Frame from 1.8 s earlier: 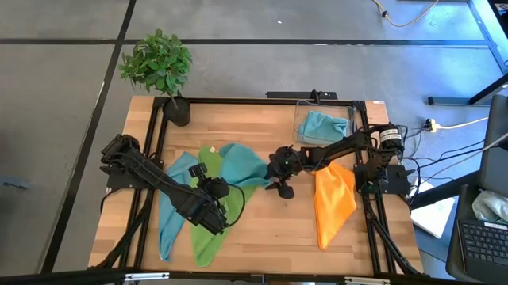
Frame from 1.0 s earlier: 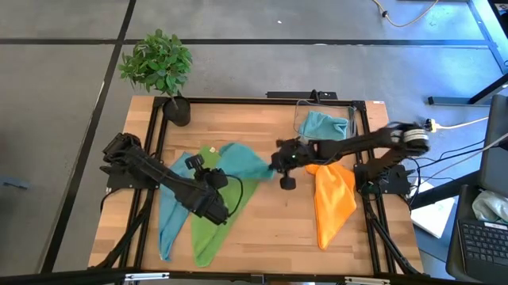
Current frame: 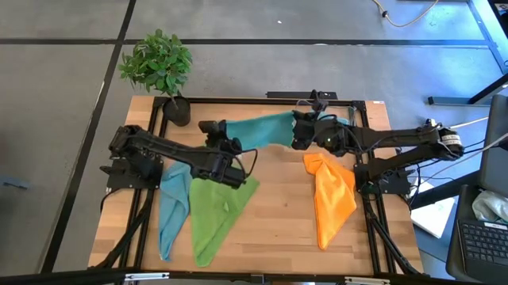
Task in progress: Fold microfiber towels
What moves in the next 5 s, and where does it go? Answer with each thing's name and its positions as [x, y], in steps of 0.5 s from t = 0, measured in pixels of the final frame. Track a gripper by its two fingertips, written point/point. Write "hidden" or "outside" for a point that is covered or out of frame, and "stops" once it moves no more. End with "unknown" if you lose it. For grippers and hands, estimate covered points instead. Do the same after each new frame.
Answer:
teal microfiber towel: [260, 131] [260, 148] [262, 168] [265, 186] [266, 181] stops
robot's left gripper: [224, 121]/[224, 121] [220, 118]/[220, 118] [228, 192]/[228, 192] [229, 215]/[229, 215] [228, 178]/[228, 178] [226, 169]/[226, 169] [226, 165]/[226, 165] [226, 165]/[226, 165] [226, 162]/[226, 168] [234, 188]/[233, 195] [233, 188]/[232, 194]
robot's right gripper: [292, 111]/[292, 111] [288, 119]/[289, 118] [301, 189]/[300, 188] [306, 207]/[305, 206] [299, 175]/[299, 174] [297, 170]/[297, 170] [297, 165]/[297, 164] [297, 165]/[298, 158] [298, 163]/[299, 154] [286, 187]/[285, 178] [295, 198]/[294, 189]

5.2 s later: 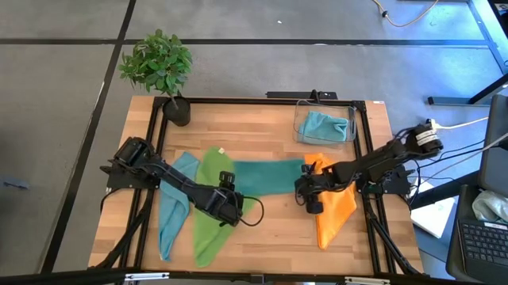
teal microfiber towel: [268, 177] [279, 177] [277, 176] [273, 175] [273, 172] [274, 171] [275, 171] [274, 177] [273, 186] [275, 187] [276, 188]
green microfiber towel: [221, 205] [233, 204] [231, 203] [222, 203] [205, 199] [201, 198] stops
robot's left gripper: [234, 188]/[233, 194] [236, 181]/[236, 187] [224, 183]/[225, 189] [212, 183]/[213, 189] [182, 181]/[183, 187] [181, 176]/[183, 181] [202, 173]/[205, 179] [206, 172]/[210, 177] [210, 175]/[213, 180] [219, 175]/[223, 180] [245, 168]/[247, 174]
robot's right gripper: [302, 198]/[301, 190] [302, 190]/[301, 182] [284, 180]/[284, 172] [289, 185]/[289, 178] [290, 181]/[290, 174] [285, 180]/[285, 173] [261, 197]/[260, 189] [254, 204]/[253, 197] [269, 224]/[265, 217] stops

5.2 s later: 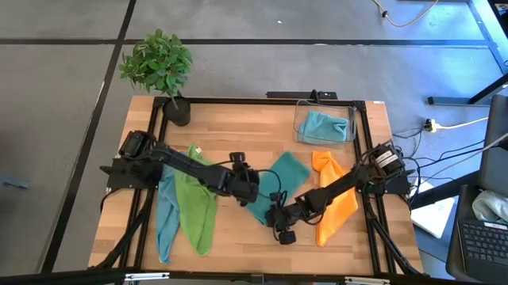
robot's left gripper: [250, 168]/[251, 174] [257, 193]/[256, 199] [254, 203]/[252, 209] [253, 202]/[251, 208] [253, 201]/[251, 207] [253, 201]/[252, 207] [254, 201]/[252, 207] [247, 199]/[246, 205] [242, 204]/[239, 210] [240, 214]/[237, 220] [242, 212]/[238, 220]
robot's right gripper: [269, 228]/[267, 220] [272, 230]/[271, 222] [273, 233]/[273, 225] [273, 237]/[273, 228] [267, 231]/[267, 223] [265, 233]/[265, 225] [262, 229]/[262, 221] [262, 231]/[262, 231] [263, 229]/[263, 229] [259, 223]/[259, 222] [258, 224]/[258, 223]

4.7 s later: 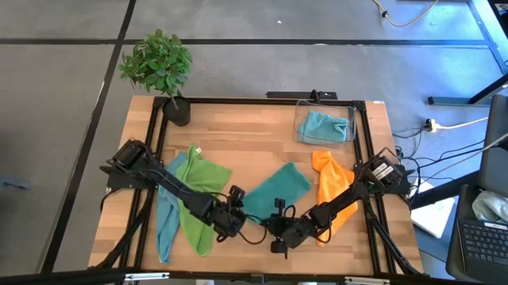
teal microfiber towel: [275, 195] [274, 196] [273, 196] [273, 196] [272, 199] [268, 184] [259, 187] [258, 215] [257, 203] [257, 199] [258, 206]
robot's left gripper: [243, 206]/[240, 213] [244, 210]/[240, 218] [242, 206]/[239, 213] [240, 210]/[240, 210] [242, 205]/[242, 205] [243, 169]/[243, 169] [239, 167]/[239, 167] [233, 197]/[233, 197] [236, 171]/[236, 171] [240, 161]/[240, 161] [237, 195]/[237, 195]
robot's right gripper: [258, 223]/[258, 223] [256, 224]/[256, 223] [256, 224]/[256, 223] [261, 224]/[261, 223] [266, 231]/[266, 231] [275, 188]/[275, 188] [271, 191]/[271, 191] [270, 213]/[270, 212] [270, 182]/[270, 182] [267, 179]/[267, 178] [270, 207]/[270, 207]

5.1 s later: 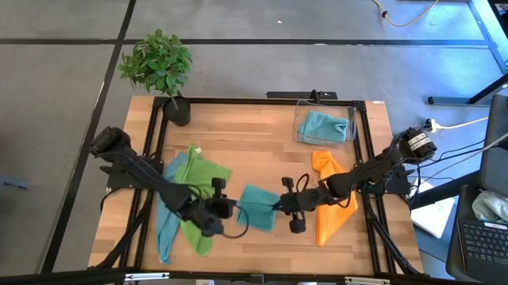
teal microfiber towel: [258, 207] [259, 209] [260, 211] [261, 212] [260, 212] [259, 211] [258, 210] [257, 208] [257, 205] [260, 195] [261, 194]
robot's left gripper: [236, 202]/[236, 202] [235, 210]/[235, 210] [239, 222]/[239, 222] [249, 227]/[249, 229] [255, 226]/[254, 231] [256, 220]/[255, 226] [250, 211]/[250, 217] [249, 196]/[250, 202] [245, 183]/[246, 189] [241, 183]/[241, 189] [239, 188]/[240, 194]
robot's right gripper: [271, 211]/[271, 211] [270, 221]/[270, 220] [272, 228]/[272, 227] [271, 226]/[271, 225] [269, 218]/[269, 217] [262, 212]/[262, 211] [263, 208]/[263, 207] [259, 203]/[260, 202] [256, 185]/[256, 184] [269, 169]/[270, 168] [272, 171]/[272, 171]

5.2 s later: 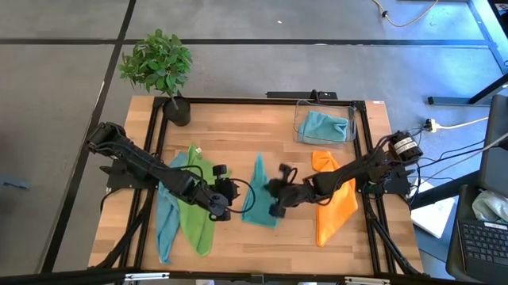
teal microfiber towel: [261, 196] [262, 207] [265, 211] [268, 215] [269, 216] [269, 216] [269, 216] [269, 217] [264, 222] [258, 227] [256, 226]
robot's left gripper: [239, 188]/[240, 194] [239, 189]/[240, 195] [239, 189]/[240, 195] [239, 189]/[240, 195] [239, 189]/[239, 195] [254, 213]/[253, 220] [257, 219]/[256, 225] [258, 218]/[257, 224] [258, 217]/[257, 222] [257, 215]/[256, 221] [246, 197]/[246, 202]
robot's right gripper: [262, 189]/[262, 188] [268, 220]/[268, 219] [276, 228]/[276, 227] [285, 236]/[281, 225] [292, 243]/[287, 230] [285, 214]/[286, 204] [278, 207]/[281, 195] [280, 215]/[283, 204] [276, 222]/[278, 210] [267, 222]/[268, 215] [268, 219]/[268, 219]

